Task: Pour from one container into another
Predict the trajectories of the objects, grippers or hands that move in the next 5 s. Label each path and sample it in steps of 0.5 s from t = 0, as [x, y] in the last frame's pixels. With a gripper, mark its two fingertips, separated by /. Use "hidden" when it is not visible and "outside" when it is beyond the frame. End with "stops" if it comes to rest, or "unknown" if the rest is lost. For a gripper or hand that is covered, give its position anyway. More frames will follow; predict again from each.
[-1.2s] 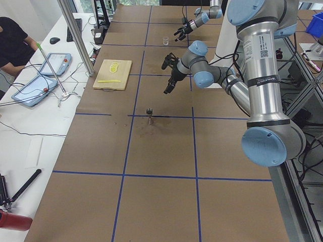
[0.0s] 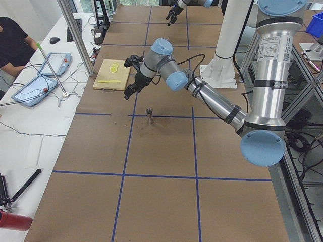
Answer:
robot's left gripper: [126, 99]/[138, 93] [118, 106]/[131, 98] [105, 126]/[117, 116] [105, 151]/[116, 137] [124, 168]/[132, 152] [133, 177]/[140, 160] [138, 177]/[143, 160] stops
robot's right gripper: [168, 26]/[166, 20] [163, 15]/[161, 10] [158, 6]/[156, 1] [159, 5]/[158, 0] [163, 4]/outside [163, 6]/[161, 1] [162, 1]/outside outside outside [159, 3]/outside [159, 4]/[160, 0]

